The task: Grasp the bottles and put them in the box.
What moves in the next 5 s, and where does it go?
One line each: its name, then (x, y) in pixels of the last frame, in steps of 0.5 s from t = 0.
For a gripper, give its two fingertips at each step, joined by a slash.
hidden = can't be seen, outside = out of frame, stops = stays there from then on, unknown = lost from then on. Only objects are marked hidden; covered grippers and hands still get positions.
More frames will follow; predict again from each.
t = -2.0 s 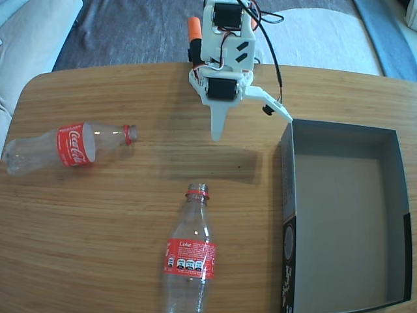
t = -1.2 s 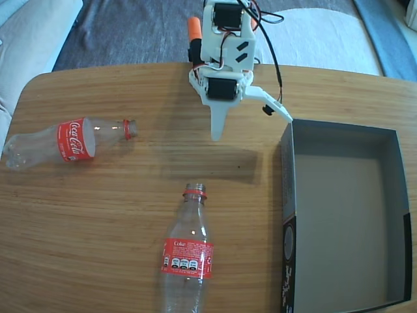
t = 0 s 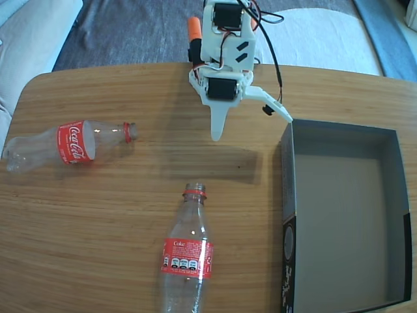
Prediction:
gripper: (217, 138)/(217, 138) (217, 138)/(217, 138) (216, 133)/(216, 133) (212, 146)/(212, 146) (194, 162)/(194, 162) (197, 168)/(211, 172) (183, 181)/(231, 198) (172, 188)/(227, 207) (172, 206)/(227, 216) (182, 201)/(235, 208) (180, 204)/(229, 211)

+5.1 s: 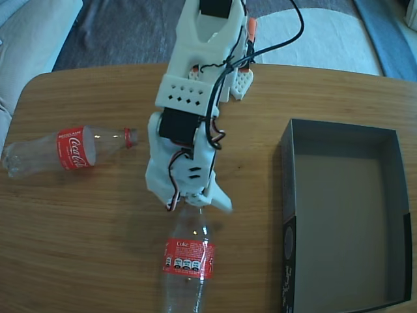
clear plastic bottle with red Coke label: (188, 258) (181, 258) (168, 260) (156, 265) (132, 275) (208, 264) (376, 243) (366, 232) (356, 222) (348, 216) (342, 216)
gripper: (176, 207)/(225, 216) (173, 210)/(205, 216) (173, 210)/(188, 213) (172, 212)/(186, 215) (179, 217)/(191, 226) (240, 195)/(256, 203) (348, 161)/(365, 161) (356, 138)/(371, 138) (335, 133)/(348, 133) (330, 134)/(343, 136) (329, 134)/(342, 136)

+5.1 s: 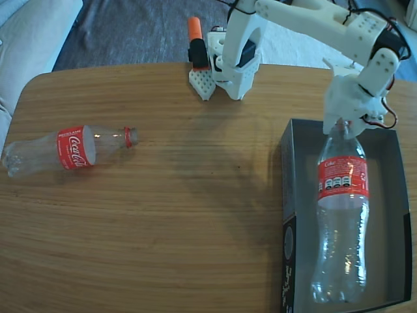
clear plastic bottle with red Coke label: (341, 216) (335, 226) (341, 226) (322, 224) (327, 224) (331, 225) (325, 224) (332, 225) stops
gripper: (327, 134)/(339, 136) (318, 138)/(343, 144) (270, 181)/(297, 202) (163, 174)/(162, 205) (113, 138)/(110, 165) (124, 117)/(124, 143) (140, 107)/(141, 132) (126, 112)/(123, 156) (126, 117)/(127, 162) (127, 123)/(131, 166) (126, 124)/(128, 166)

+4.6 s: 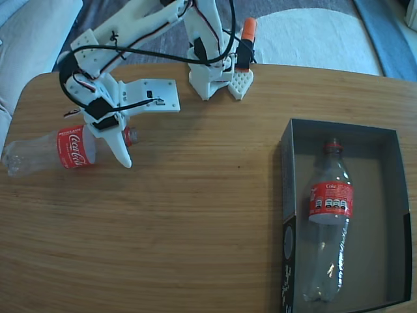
clear plastic bottle with red Coca-Cola label: (66, 149) (66, 149) (66, 150) (66, 147) (66, 144) (66, 142) (56, 155) (58, 184) (82, 239) (167, 263) (261, 274)
gripper: (128, 123)/(132, 166) (126, 126)/(128, 168) (126, 128)/(128, 170) (127, 129)/(129, 158) (128, 130)/(129, 147) (129, 132)/(129, 143) (122, 139)/(124, 150) (116, 151)/(119, 163) (158, 193)/(166, 206) (252, 209)/(266, 219) (297, 198)/(312, 205)

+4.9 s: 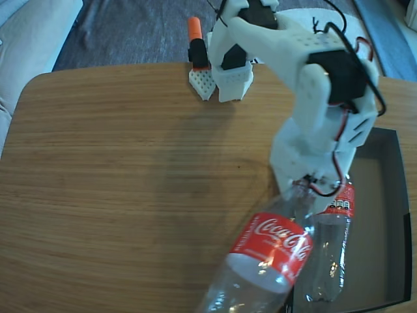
clear plastic bottle with red Coca-Cola label: (256, 276) (288, 259) (310, 245) (309, 235) (312, 226) (331, 218) (368, 216) (393, 220) (398, 223) (398, 226) (394, 224)
gripper: (289, 201)/(304, 209) (320, 185)/(335, 191) (326, 175)/(340, 181) (324, 160)/(336, 166) (322, 149)/(335, 155) (343, 138)/(357, 142) (369, 129)/(384, 130) (384, 144)/(398, 145) (384, 156)/(396, 157) (382, 154)/(393, 155) (376, 157)/(387, 158)

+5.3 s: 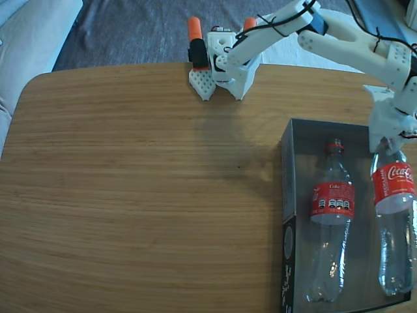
clear plastic bottle with red Coca-Cola label: (395, 219) (396, 219) (397, 218) (387, 224) (377, 230) (372, 233) (374, 232) (379, 231) (379, 231) (374, 232) (378, 232)
gripper: (376, 151)/(386, 152) (374, 151)/(384, 151) (378, 153)/(388, 153) (374, 159)/(387, 160) (371, 167)/(391, 169) (355, 179)/(392, 194) (312, 187)/(367, 231) (240, 179)/(246, 249) (219, 141)/(209, 176) (220, 128)/(220, 129) (218, 127)/(218, 127)

